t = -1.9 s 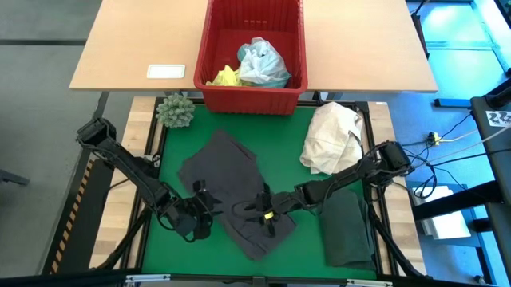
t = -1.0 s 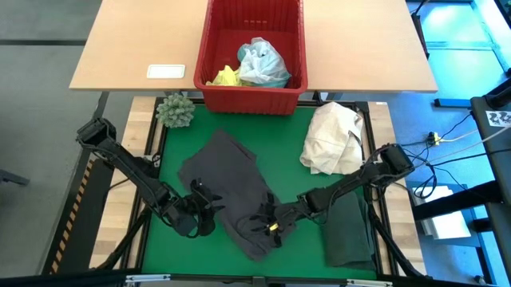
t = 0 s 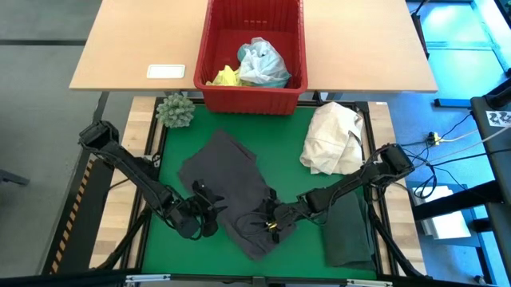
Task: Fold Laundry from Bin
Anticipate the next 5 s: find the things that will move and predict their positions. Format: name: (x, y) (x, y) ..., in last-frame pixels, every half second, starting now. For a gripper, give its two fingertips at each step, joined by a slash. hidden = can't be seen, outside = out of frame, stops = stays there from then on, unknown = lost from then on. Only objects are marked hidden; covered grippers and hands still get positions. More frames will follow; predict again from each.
dark grey trousers: (235, 193) (235, 193) (235, 193) (235, 193) (235, 193) (235, 193) (233, 185) (232, 179) stops
robot's left gripper: (225, 200)/(227, 207) (228, 210)/(230, 218) (233, 213)/(233, 221) (234, 214)/(234, 223) (235, 221)/(232, 229) (226, 224)/(223, 232) (210, 199)/(209, 206) (207, 189)/(205, 196) (213, 217)/(211, 224) (223, 223)/(220, 230) (219, 221)/(216, 228)
robot's right gripper: (251, 223)/(251, 213) (252, 226)/(251, 215) (251, 223)/(251, 213) (251, 207)/(250, 196) (276, 204)/(275, 195) (291, 204)/(290, 195) (278, 224)/(276, 215) (272, 232)/(269, 223) (276, 219)/(271, 213) (274, 223)/(266, 218) (270, 224)/(258, 218)

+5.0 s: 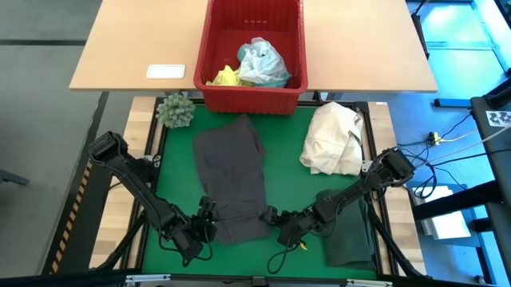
robot's left gripper: (219, 221)/(216, 228) (217, 219)/(215, 226) (215, 219)/(212, 226) (214, 218)/(211, 225) (219, 222)/(217, 230) (211, 222)/(210, 229) (205, 221)/(204, 228) (204, 215)/(202, 226) (206, 214)/(201, 224) (213, 217)/(207, 226) (216, 223)/(210, 232)
robot's right gripper: (270, 224)/(258, 218) (266, 224)/(256, 218) (260, 224)/(255, 220) (258, 221)/(257, 220) (256, 219)/(255, 218) stops

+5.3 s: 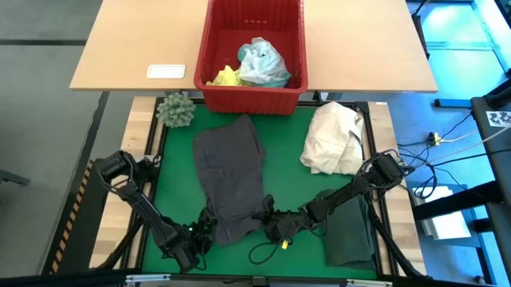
dark grey trousers: (231, 177) (231, 177) (231, 177) (230, 179) (228, 181) (226, 184) (227, 195) (230, 210) (230, 210) (227, 192) (228, 198)
robot's left gripper: (218, 221)/(212, 230) (221, 220)/(216, 228) (218, 224)/(218, 224) (217, 227)/(217, 227) (217, 229)/(217, 230) (219, 235)/(219, 236) (221, 243)/(221, 243) (225, 267)/(225, 267) (221, 261)/(221, 262) (209, 228)/(209, 228) (206, 211)/(206, 211)
robot's right gripper: (253, 219)/(252, 218) (253, 219)/(252, 218) (253, 219)/(252, 218) (253, 219)/(252, 218) (253, 220)/(253, 219) (253, 221)/(253, 220) (255, 228)/(255, 227) (266, 257)/(265, 255) (258, 251)/(257, 249) (244, 218)/(243, 216) (249, 189)/(249, 188)

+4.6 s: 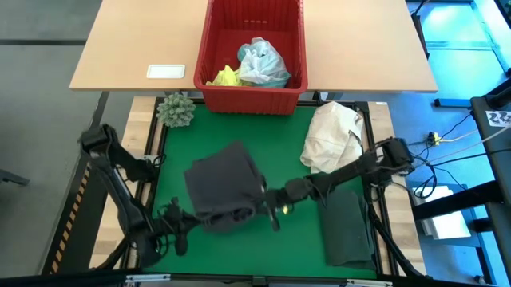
dark grey trousers: (226, 188) (228, 200) (231, 212) (227, 209) (222, 191) (221, 181) stops
robot's left gripper: (206, 220)/(206, 220) (207, 217)/(207, 217) (219, 256)/(219, 257) (210, 230)/(210, 231) (200, 206)/(201, 206) (201, 195)/(202, 196) (196, 184)/(201, 191) (200, 182)/(206, 189) (205, 184)/(211, 191) (222, 210)/(225, 219) (220, 212)/(222, 221)
robot's right gripper: (243, 209)/(242, 207) (250, 197)/(250, 196) (267, 243)/(267, 241) (251, 217)/(251, 216) (240, 184)/(240, 183) (239, 176)/(239, 175) (241, 177)/(242, 174) (240, 173)/(242, 168) (239, 178)/(240, 173) (239, 185)/(240, 179) (240, 181)/(241, 174)

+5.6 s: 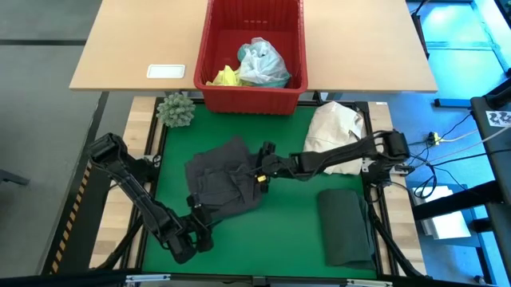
dark grey trousers: (224, 179) (224, 179) (224, 179) (224, 179) (223, 177) (220, 174) (220, 178) (224, 186) (228, 194) stops
robot's left gripper: (219, 212)/(221, 222) (205, 215)/(208, 224) (192, 219)/(196, 226) (201, 212)/(206, 218) (207, 209)/(212, 215) (211, 209)/(217, 215) (211, 218)/(211, 218) (207, 229)/(207, 229) (203, 242)/(204, 244) (191, 228)/(193, 235) (195, 207)/(199, 216)
robot's right gripper: (247, 175)/(250, 158) (256, 201)/(255, 186) (262, 214)/(263, 200) (257, 215)/(259, 202) (252, 206)/(256, 193) (255, 190)/(255, 188) (262, 191)/(262, 191) (267, 190)/(267, 190) (271, 218)/(271, 216) (268, 216)/(268, 206) (257, 196)/(257, 185)

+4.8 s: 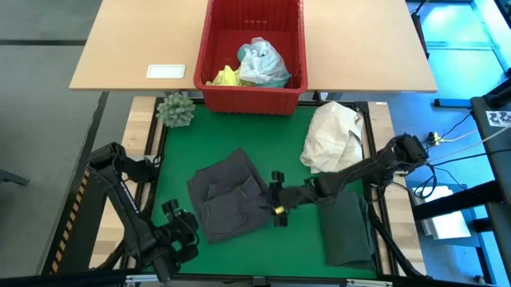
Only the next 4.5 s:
robot's left gripper: (194, 217)/(198, 227) (202, 194)/(206, 202) (217, 182)/(220, 190) (218, 181)/(220, 188) (214, 187)/(214, 194) (219, 186)/(219, 191) (218, 190)/(218, 190) (216, 196)/(216, 196) (212, 198)/(212, 198) (214, 188)/(213, 190)
robot's right gripper: (259, 206)/(258, 195) (253, 192)/(253, 182) (247, 194)/(246, 184) (243, 198)/(240, 189) (246, 199)/(244, 189) (246, 200)/(244, 191) (252, 189)/(249, 179) (252, 191)/(249, 183) (252, 185)/(251, 183) (250, 186)/(246, 176)

